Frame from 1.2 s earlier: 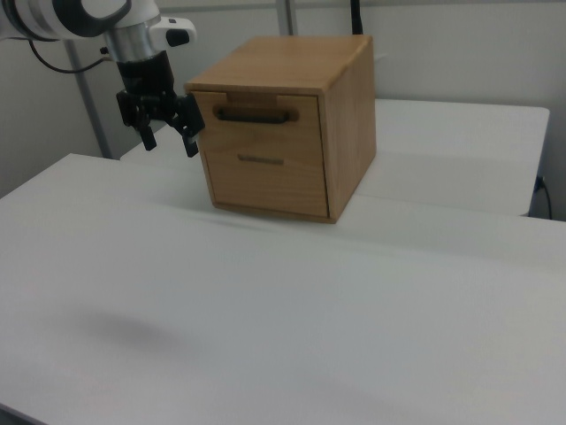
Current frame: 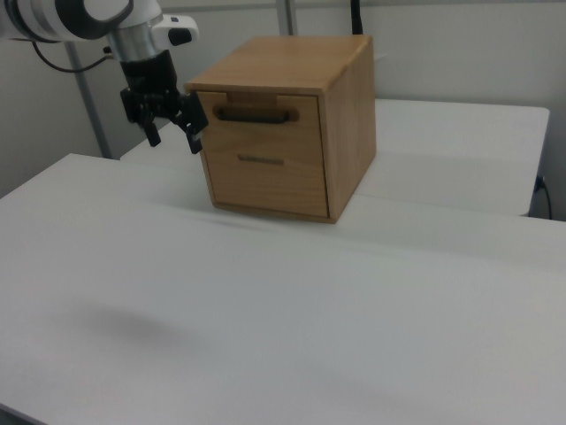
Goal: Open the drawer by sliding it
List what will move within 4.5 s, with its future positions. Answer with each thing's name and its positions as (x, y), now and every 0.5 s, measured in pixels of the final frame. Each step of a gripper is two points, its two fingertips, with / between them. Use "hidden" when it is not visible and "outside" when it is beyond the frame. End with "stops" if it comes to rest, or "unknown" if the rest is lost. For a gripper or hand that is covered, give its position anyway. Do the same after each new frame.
wooden drawer with black handle: (274, 104) (274, 104) (274, 104) (274, 104) (273, 106) (270, 110) (256, 127) (233, 153) (228, 157) (222, 161)
gripper: (198, 151)/(160, 145) (216, 137)/(201, 112) (242, 136)/(239, 101) (255, 142)/(256, 111) (252, 135)/(252, 119) (252, 129)/(253, 122) (234, 148)/(234, 142) (203, 183)/(203, 177) (190, 200)/(190, 187) (179, 186)/(177, 159)

